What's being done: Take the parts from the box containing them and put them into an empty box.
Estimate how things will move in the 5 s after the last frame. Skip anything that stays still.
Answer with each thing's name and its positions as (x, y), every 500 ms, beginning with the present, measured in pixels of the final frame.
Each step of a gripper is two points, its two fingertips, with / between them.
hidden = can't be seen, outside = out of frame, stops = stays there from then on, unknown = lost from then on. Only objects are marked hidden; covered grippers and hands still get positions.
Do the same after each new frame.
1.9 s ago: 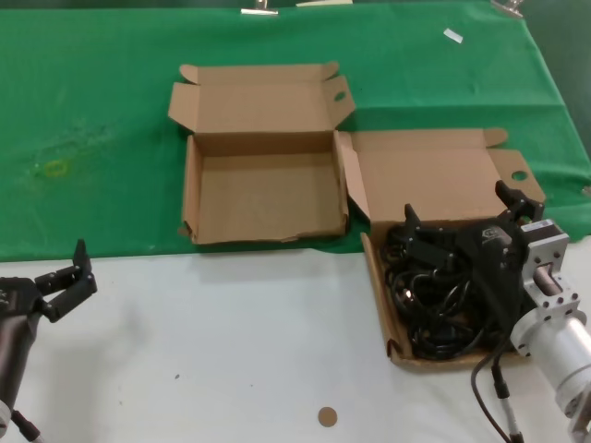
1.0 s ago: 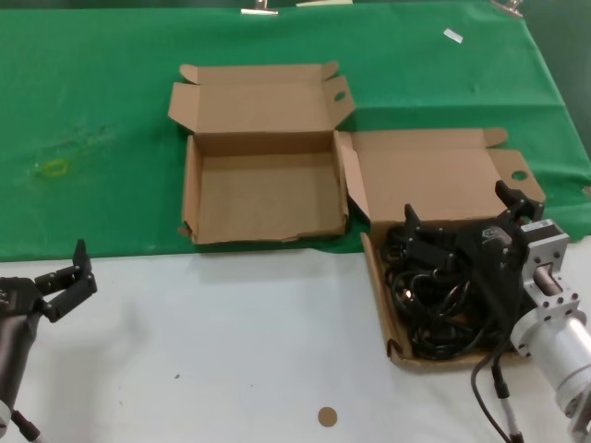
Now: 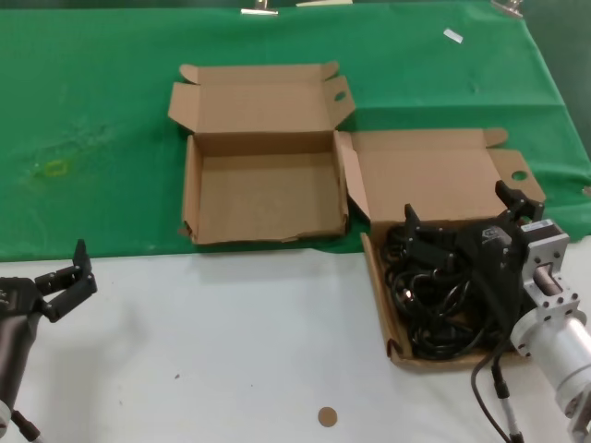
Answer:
black bundled power cord: (452, 283) (452, 283) (452, 283) (452, 283) (452, 283) (452, 283) (452, 283) (453, 282) (455, 279) (457, 275) (439, 260)
robot's left gripper: outside/(84, 241) outside/(84, 240) outside/(80, 238) outside/(70, 234) (21, 231)/(50, 229) (30, 229)/(41, 229) stops
robot's right gripper: (412, 211)/(499, 188) (412, 211)/(499, 188) (413, 211)/(500, 188) (433, 216)/(520, 187) (425, 235)/(498, 178) (438, 273)/(474, 187) (475, 309)/(476, 218) (484, 312)/(472, 232) (474, 295)/(465, 236) (469, 281)/(465, 254) (467, 268)/(465, 254)

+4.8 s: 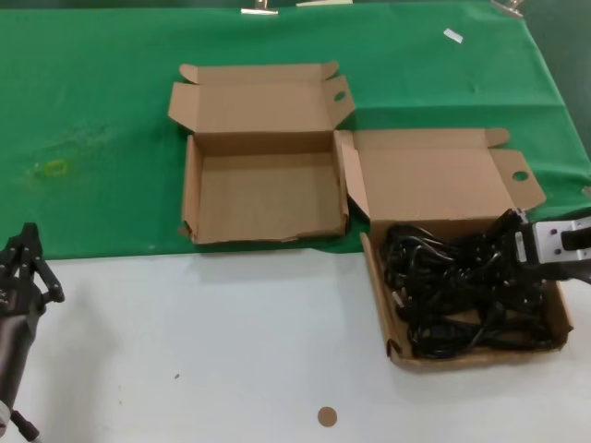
black bundled power cord: (458, 273) (411, 239) (363, 206) (316, 172) (261, 162) (253, 176) (248, 199) stops
robot's left gripper: (32, 229)/(39, 229) (32, 229)/(39, 229) (32, 229)/(39, 229) (32, 229)/(39, 229) (32, 229)/(39, 229) (32, 229)/(39, 229) (32, 229)/(39, 229) (31, 229)/(40, 229) (24, 231)/(47, 229) (2, 236)/(65, 232) outside/(78, 237)
robot's right gripper: (468, 275)/(465, 258) (459, 247)/(457, 233) (411, 209)/(409, 195) (328, 180)/(326, 166) (272, 169)/(270, 155) (269, 166)/(267, 152) (278, 166)/(275, 140) (277, 181)/(273, 121) (249, 198)/(262, 119) (247, 200)/(287, 118) (280, 193)/(344, 128)

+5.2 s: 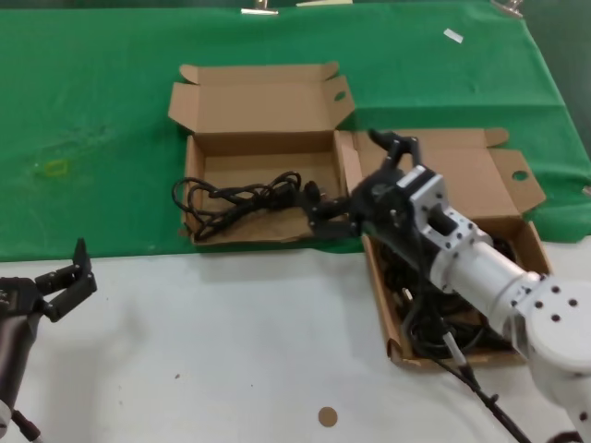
robot's right gripper: (303, 192)/(374, 136) (377, 200)/(461, 167) (411, 208)/(499, 185) stops

